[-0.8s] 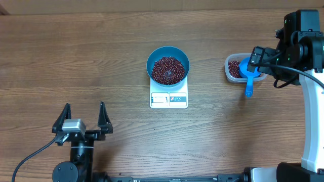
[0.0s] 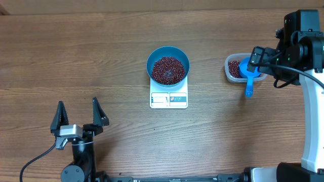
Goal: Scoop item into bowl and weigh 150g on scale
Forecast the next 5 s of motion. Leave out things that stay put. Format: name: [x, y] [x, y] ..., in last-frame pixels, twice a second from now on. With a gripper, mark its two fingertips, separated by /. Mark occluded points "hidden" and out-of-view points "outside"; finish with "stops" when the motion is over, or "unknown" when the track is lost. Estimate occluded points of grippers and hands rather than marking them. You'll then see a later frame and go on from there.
robot's left gripper: [62, 101]/[94, 98] [67, 102]/[97, 98] [78, 110]/[104, 105] [78, 109]/[105, 105] [78, 109]/[105, 105] [85, 107]/[112, 106] stops

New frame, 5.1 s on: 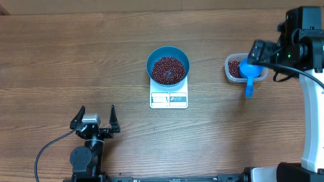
robot's right gripper: [251, 54]/[281, 63] [244, 28]/[274, 35] [230, 43]/[257, 42] [226, 84]/[251, 77] [225, 101]/[250, 95] [228, 103]/[254, 99] [230, 102]/[258, 99] stops

